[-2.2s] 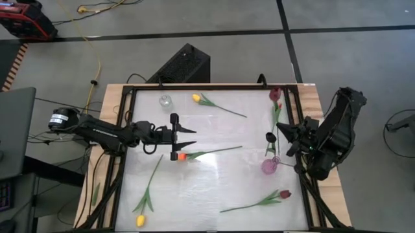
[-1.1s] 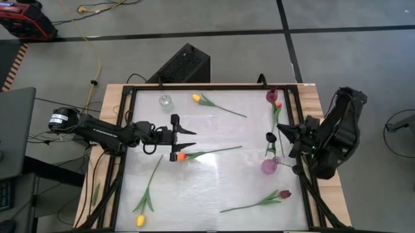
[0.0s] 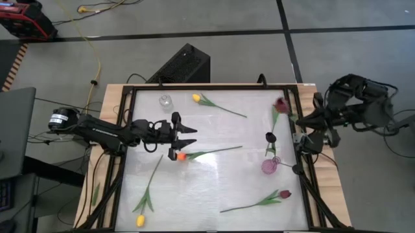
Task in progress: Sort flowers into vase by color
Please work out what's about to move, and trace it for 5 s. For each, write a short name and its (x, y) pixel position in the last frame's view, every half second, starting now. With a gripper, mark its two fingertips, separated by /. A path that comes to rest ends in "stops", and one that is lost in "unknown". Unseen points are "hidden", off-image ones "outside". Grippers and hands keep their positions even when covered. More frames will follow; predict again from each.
dark red tulip: (288, 111) (336, 177) (319, 132) (302, 125) (291, 133) (287, 145) (287, 159) (288, 163) (289, 163) (292, 157) (287, 157)
robot's left gripper: (197, 131)/(197, 139) (197, 130)/(197, 139) (199, 135)/(198, 143) (198, 137)/(198, 145) (198, 141)/(198, 148) (198, 141)/(198, 149) (198, 142)/(197, 149) (198, 142)/(197, 150) stops
robot's right gripper: (295, 124)/(295, 124) (312, 157)/(312, 157) (300, 130)/(300, 130) (286, 131)/(286, 131) (282, 143)/(282, 143) (279, 152)/(279, 152) (281, 161)/(280, 161) (282, 161)/(280, 156) (282, 163)/(278, 154) (284, 156)/(280, 148) (284, 161)/(281, 155)

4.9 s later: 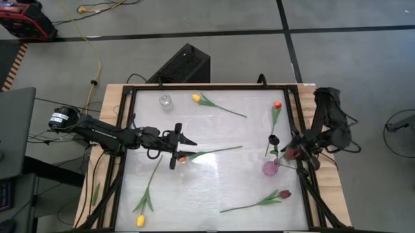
dark red tulip: (289, 155) (276, 164) stops
robot's left gripper: (197, 145)/(197, 153) (198, 144)/(197, 151) (201, 150)/(200, 158) (220, 165)/(219, 173) (218, 166)/(216, 173) (218, 166)/(216, 173) (217, 166)/(216, 174) (216, 170)/(214, 178) stops
robot's right gripper: (284, 158)/(281, 152) (285, 164)/(283, 160) (283, 148)/(282, 144) (282, 150)/(280, 145) (273, 216)/(270, 211) (268, 231)/(270, 228) (279, 212)/(282, 208) (272, 210)/(273, 205) (266, 211)/(265, 203) (263, 211)/(261, 201) (264, 207)/(263, 201)

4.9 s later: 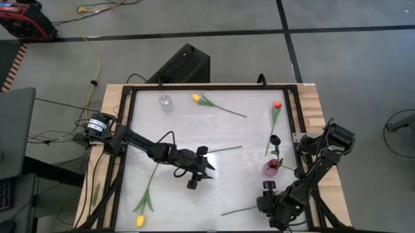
dark red tulip: (267, 202) (272, 199) (278, 196) (287, 132) (290, 124) (306, 123) (326, 118) (330, 136) (334, 149) (341, 158) (349, 167)
black tulip: (276, 145) (276, 145) (276, 145) (276, 145) (276, 145) (276, 145) (276, 145) (276, 145) (276, 145) (274, 148) (271, 153)
robot's left gripper: (215, 170)/(213, 178) (215, 170)/(213, 178) (215, 170)/(213, 177) (214, 169)/(212, 177) (215, 162)/(214, 169) (220, 154)/(220, 161) (221, 152)/(221, 159) (221, 152)/(221, 159) (221, 152)/(220, 159) (220, 142)/(220, 149) (219, 134)/(220, 141)
robot's right gripper: (263, 208)/(262, 200) (260, 209)/(260, 208) (272, 207)/(272, 206) (283, 128)/(283, 127) (284, 124)/(284, 123) (303, 106)/(303, 106) (318, 103)/(318, 103) (318, 114)/(318, 114) (316, 139)/(316, 139) (323, 146)/(323, 147) (328, 162)/(328, 162)

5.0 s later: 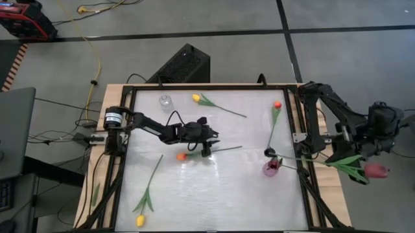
dark red tulip: (276, 164) (279, 169) (281, 172) stops
dark red tulip: (349, 167) (335, 151) (328, 142) (334, 158) (321, 159) (316, 149) (313, 137) (316, 134) (318, 135) (316, 135) (319, 141)
black tulip: (271, 153) (281, 150) (281, 146) (275, 150) stops
robot's right gripper: (328, 162)/(328, 162) (326, 154)/(326, 155) (311, 133)/(311, 134) (317, 151)/(318, 152) (305, 149)/(305, 150) (299, 145)/(299, 146) (297, 129)/(297, 129) (299, 127)/(299, 127) (302, 132)/(302, 133) (299, 125)/(299, 125) (301, 131)/(301, 132)

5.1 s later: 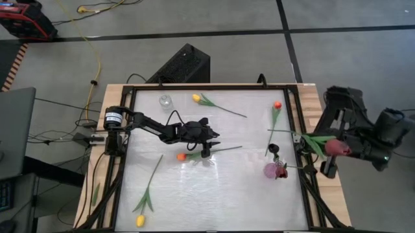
dark red tulip: (322, 144) (332, 174) (332, 174) (328, 170) (325, 166) (325, 159) (327, 155) (326, 153) (328, 149) (330, 151) (326, 150)
robot's right gripper: (303, 133)/(302, 134) (309, 163)/(309, 165) (308, 166)/(308, 168) (308, 161)/(308, 162) (303, 162)/(303, 163) (307, 158)/(307, 159) (311, 159)/(312, 161) (309, 154)/(310, 155) (310, 147)/(310, 148) (316, 158)/(317, 159) (309, 157)/(309, 158)

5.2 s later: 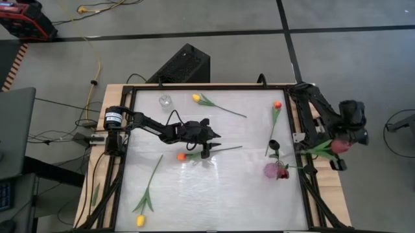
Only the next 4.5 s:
dark red tulip: (324, 150) (322, 140) (310, 126) (306, 127) (302, 127) (301, 117) (311, 122) (314, 133) (324, 135) (334, 150)
robot's left gripper: (221, 137)/(221, 144) (221, 137)/(222, 144) (222, 137)/(222, 143) (219, 142)/(220, 148) (228, 156)/(227, 160) (244, 157)/(240, 162) (247, 155)/(243, 161) (245, 160)/(242, 168) (237, 166)/(234, 174) (228, 147)/(227, 154)
robot's right gripper: (306, 151)/(307, 153) (311, 128)/(311, 129) (310, 122)/(309, 121) (312, 142)/(312, 140) (302, 138)/(303, 137) (302, 124)/(303, 123) (326, 140)/(327, 140) (322, 132)/(321, 131) (320, 128)/(319, 128) (317, 144)/(317, 144)

